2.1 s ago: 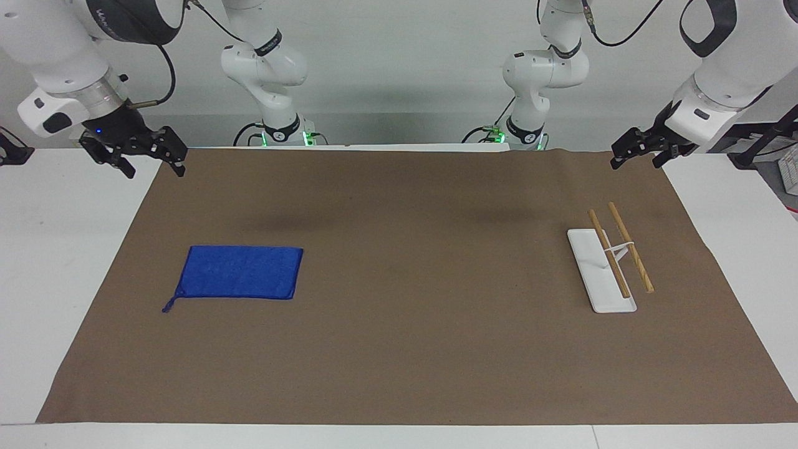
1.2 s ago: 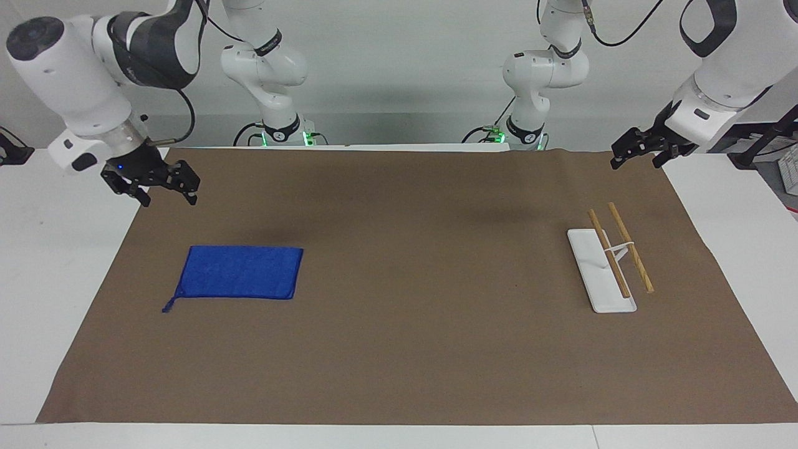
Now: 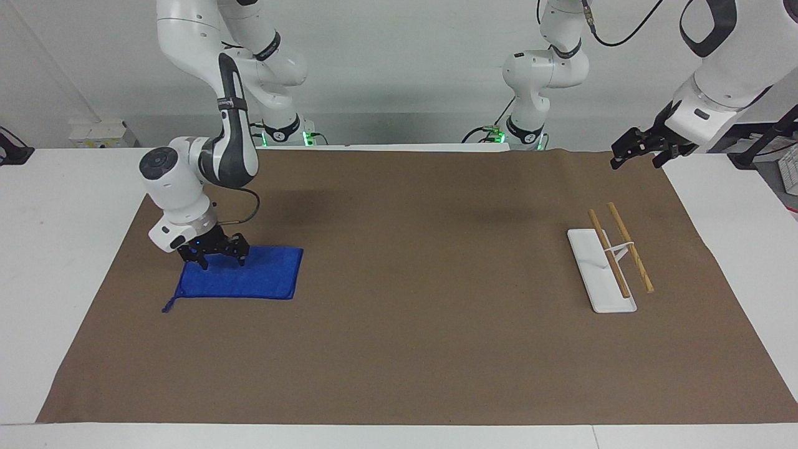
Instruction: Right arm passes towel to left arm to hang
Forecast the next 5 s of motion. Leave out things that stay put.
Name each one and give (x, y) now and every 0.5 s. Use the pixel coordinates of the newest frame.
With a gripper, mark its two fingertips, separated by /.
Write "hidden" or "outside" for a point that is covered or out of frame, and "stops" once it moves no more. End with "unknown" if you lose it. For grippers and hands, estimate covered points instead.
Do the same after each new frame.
blue towel: (239, 272) (239, 272) (239, 272) (239, 271) (269, 259) (321, 238) (410, 209) (467, 193) (490, 190) stops
robot's left gripper: (616, 165)/(655, 164) (616, 165)/(655, 164) (616, 165)/(655, 164) (619, 169)/(655, 162) (598, 179)/(624, 166) (587, 193)/(593, 169) (551, 196)/(543, 169) (512, 201)/(504, 175) (508, 201)/(498, 176) (507, 206)/(503, 197) (506, 205)/(506, 205)
robot's right gripper: (209, 269)/(243, 265) (212, 276)/(244, 271) (217, 277)/(242, 273) (228, 276)/(230, 275) (242, 261)/(244, 261) (310, 232)/(312, 233) (402, 200)/(403, 201) (466, 181)/(466, 182) (481, 182)/(482, 183) stops

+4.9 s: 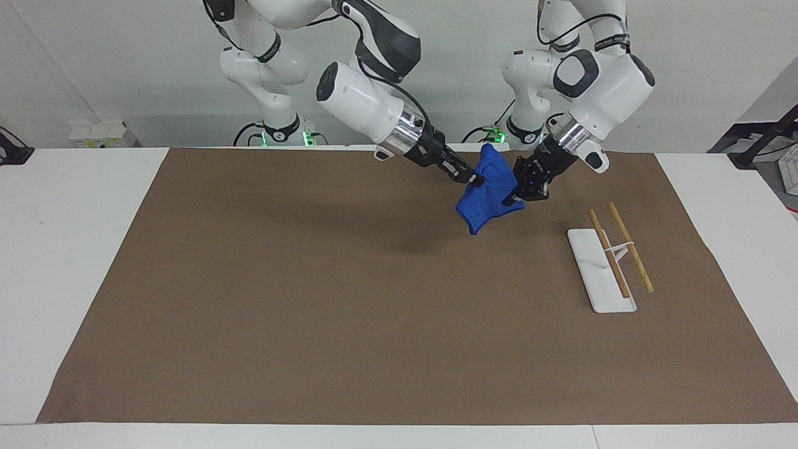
blue towel: (490, 191) (489, 193) (495, 208) (516, 222) (541, 236) (579, 247) (599, 252) (611, 254) (622, 254) (631, 252) (634, 250)
robot's left gripper: (506, 205)/(506, 204) (507, 206)/(506, 205) (515, 212)/(514, 212) (529, 220)/(528, 220) (559, 225)/(559, 224) (609, 232)/(608, 231) (621, 240)/(620, 240) (639, 243)/(638, 243) (658, 241)/(657, 240) (672, 239)/(671, 238) (686, 235)/(685, 235)
robot's right gripper: (481, 182)/(482, 183) (479, 180)/(483, 185) (464, 174)/(481, 191) (369, 206)/(403, 211) (255, 223)/(294, 222) (186, 199)/(227, 200) (171, 185)/(214, 187) (168, 185)/(211, 187) (165, 184)/(208, 186) (159, 183)/(202, 186) (157, 182)/(200, 185)

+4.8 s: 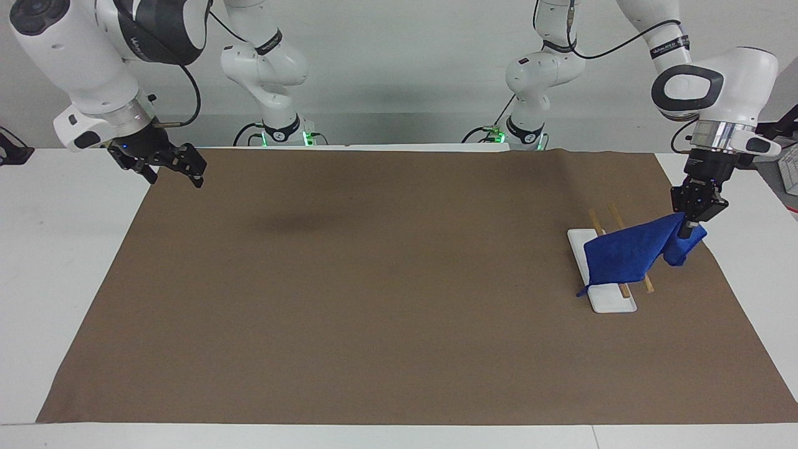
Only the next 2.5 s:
blue towel: (637, 249) (627, 251) (622, 249) (611, 254) stops
robot's left gripper: (687, 236)/(686, 235) (666, 237)/(666, 236) (668, 232)/(667, 231) (688, 229)/(674, 220) (697, 214)/(698, 196) (645, 192)/(672, 175)

